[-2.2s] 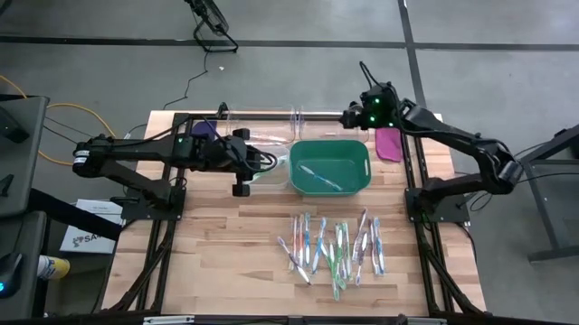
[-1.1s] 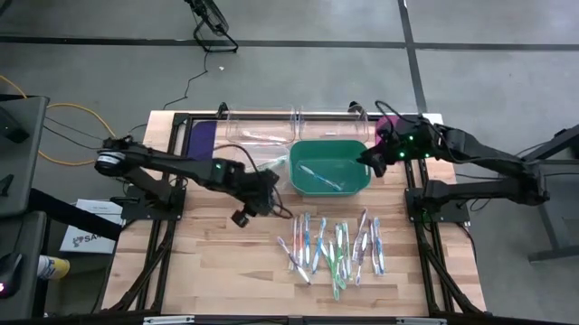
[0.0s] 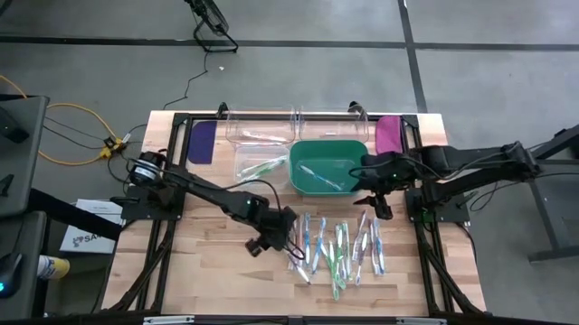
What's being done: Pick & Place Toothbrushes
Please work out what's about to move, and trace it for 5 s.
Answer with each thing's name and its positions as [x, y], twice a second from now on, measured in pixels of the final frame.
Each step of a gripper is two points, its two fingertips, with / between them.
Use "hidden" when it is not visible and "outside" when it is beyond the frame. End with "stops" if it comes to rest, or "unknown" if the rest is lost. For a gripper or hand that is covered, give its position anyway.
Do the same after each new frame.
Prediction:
wrapped purple toothbrush: [294, 260] [294, 260] [295, 261] [296, 262] [300, 257] [314, 237] [333, 201] [347, 184] [350, 182] [351, 178] [353, 175]
robot's left gripper: [286, 239]/[277, 247] [285, 239]/[276, 247] [283, 241]/[280, 244] [282, 243]/[282, 243] [286, 241]/[286, 241] [291, 215]/[291, 215] [311, 184]/[311, 184] [324, 167]/[324, 167] stops
robot's right gripper: [354, 204]/[351, 193] [353, 205]/[351, 195] [353, 205]/[350, 194] [353, 205]/[350, 194] [353, 205]/[350, 194] [353, 207]/[351, 197] [362, 194]/[360, 185] [359, 186]/[358, 176] [354, 192]/[350, 175] [349, 183]/[348, 175] [348, 178]/[347, 176]

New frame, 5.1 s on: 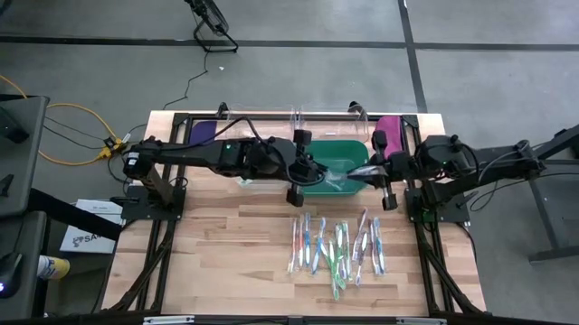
wrapped purple toothbrush: [353, 174] [354, 157] [346, 128] [337, 114] [333, 114] [331, 116] [329, 118] stops
robot's left gripper: [327, 164]/[327, 165] [323, 154]/[322, 167] [291, 149]/[290, 160] [262, 148]/[260, 159] [255, 148]/[252, 158] [255, 148]/[251, 158] [254, 148]/[250, 158] [258, 151]/[255, 161] [268, 151]/[266, 162] [266, 150]/[267, 162] [263, 153]/[264, 164]
robot's right gripper: [347, 178]/[347, 176] [346, 161]/[346, 160] [339, 125]/[340, 124] [326, 113]/[327, 113] [329, 111]/[331, 112] [329, 119]/[333, 122] [325, 117]/[332, 121] [334, 102]/[339, 102] [331, 89]/[331, 89] [323, 85]/[324, 85] [331, 94]/[331, 94]

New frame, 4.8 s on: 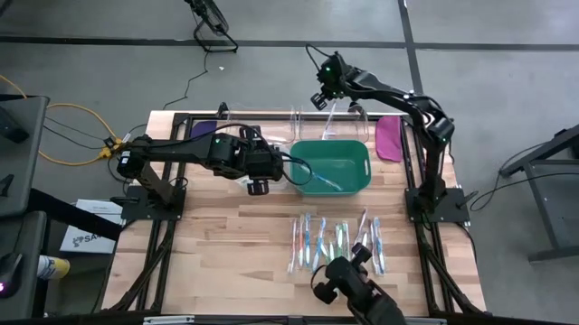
wrapped purple toothbrush: [329, 120] [331, 122] [336, 130] [338, 134] stops
robot's left gripper: [265, 150]/[266, 162] [260, 159]/[261, 170] [259, 160]/[260, 171] [260, 160]/[260, 171] [264, 160]/[264, 171] [260, 176]/[259, 187] [261, 178]/[258, 188] [257, 187]/[255, 198] [244, 185]/[242, 196] stops
robot's right gripper: [325, 90]/[325, 90] [339, 101]/[339, 101] [354, 116]/[354, 115] [353, 110]/[353, 110] [359, 137]/[359, 137] [368, 191]/[370, 190] [368, 221]/[377, 220] [369, 243]/[376, 242] [370, 251]/[377, 249] [372, 251]/[374, 250] [377, 250]/[379, 250]

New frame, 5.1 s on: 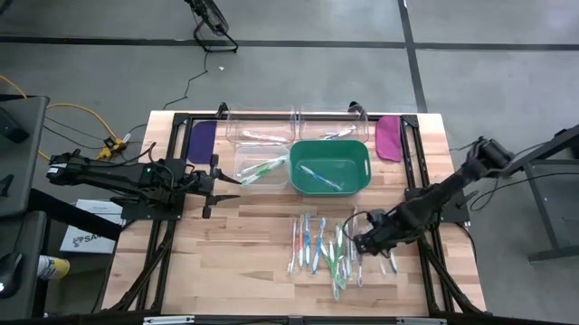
wrapped purple toothbrush: [376, 247] [357, 202] [345, 149] [342, 134] [340, 120] [337, 115] [336, 122] stops
robot's left gripper: [242, 185]/[240, 196] [242, 183]/[241, 194] [242, 179]/[241, 190] [242, 174]/[242, 185] [241, 172]/[242, 183] [241, 173]/[242, 183] [241, 173]/[241, 184] [241, 174]/[241, 184] [240, 176]/[240, 187] stops
robot's right gripper: [373, 247]/[375, 246] [354, 200]/[356, 199] [342, 154]/[343, 153] [337, 120]/[338, 118] [339, 116]/[340, 114] [342, 118]/[343, 115] [343, 125]/[346, 116] [360, 146]/[367, 140] [373, 183]/[382, 179] [364, 223]/[373, 221] [359, 236]/[368, 234]

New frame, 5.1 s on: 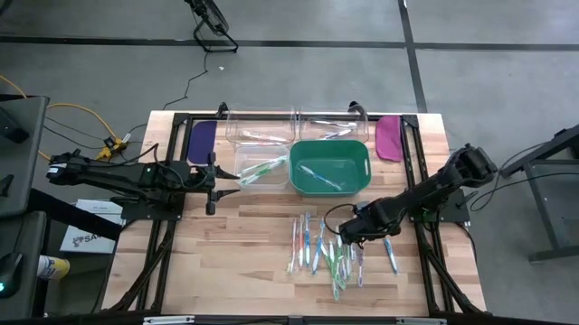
wrapped purple toothbrush: [361, 258] [362, 258] [365, 259] [365, 250] [346, 201] [341, 148] [338, 137] [335, 126] [333, 123] [332, 127] [331, 132]
robot's right gripper: [359, 237]/[368, 236] [360, 241]/[369, 239] [362, 243]/[364, 242] [356, 235]/[356, 235] [340, 182]/[340, 182] [339, 124]/[339, 124] [331, 103]/[331, 103] [327, 114]/[327, 114] [328, 113]/[328, 113] [328, 117]/[330, 113] [338, 127]/[345, 121]

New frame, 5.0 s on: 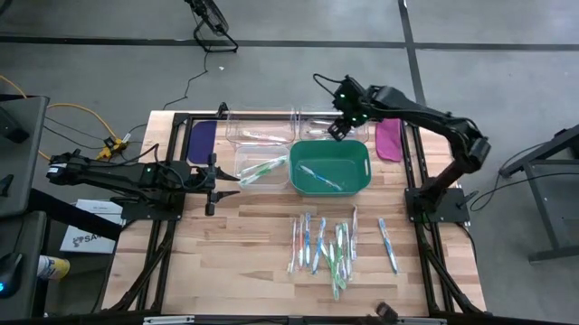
wrapped blue toothbrush: [388, 246] [388, 246] [388, 246] [388, 246] [388, 246] [388, 246] [388, 246] [388, 246] [378, 235] [355, 208] [337, 186]
robot's right gripper: [338, 127]/[345, 121] [370, 155]/[378, 151] [380, 200]/[388, 197] [381, 222]/[391, 219] [378, 225]/[388, 222] [376, 226]/[386, 224] [377, 227]/[387, 224] [380, 227]/[383, 226] [372, 228]/[375, 228] [346, 223]/[347, 221] [325, 170]/[326, 167]

